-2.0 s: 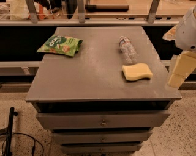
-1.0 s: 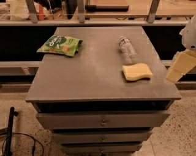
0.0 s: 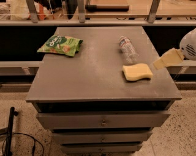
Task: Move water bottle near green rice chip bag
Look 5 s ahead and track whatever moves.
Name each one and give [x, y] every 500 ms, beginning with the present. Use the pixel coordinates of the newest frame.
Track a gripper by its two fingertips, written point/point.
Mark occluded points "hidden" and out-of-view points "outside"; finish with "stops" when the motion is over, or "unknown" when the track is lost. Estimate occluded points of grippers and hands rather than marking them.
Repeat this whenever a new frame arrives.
robot gripper with yellow fingers: [153, 67]/[190, 38] [140, 62]/[179, 41] [130, 60]/[169, 43] [129, 61]/[167, 43] [125, 60]/[162, 44] [122, 60]/[157, 44] [122, 59]/[155, 44] [120, 58]/[149, 45] [119, 57]/[143, 47] [123, 56]/[136, 51] [124, 55]/[136, 51]

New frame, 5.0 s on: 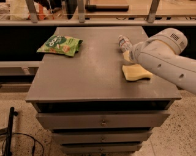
clear plastic water bottle: [129, 50] [120, 49] [111, 49] [102, 49] [96, 48] [92, 49] [89, 49] [88, 50] stops
green rice chip bag: [60, 46] [60, 46] [60, 46] [60, 46] [60, 46] [58, 45] [56, 45] stops
robot gripper with yellow fingers: [124, 55]/[136, 51] [116, 55]/[127, 50] [109, 55]/[119, 49] [103, 55]/[111, 48] [98, 55]/[105, 48] [94, 55]/[101, 48] [90, 56]/[98, 48] [89, 56]/[97, 48] [87, 57]/[101, 46] [85, 59]/[108, 42] [91, 55]/[119, 37]

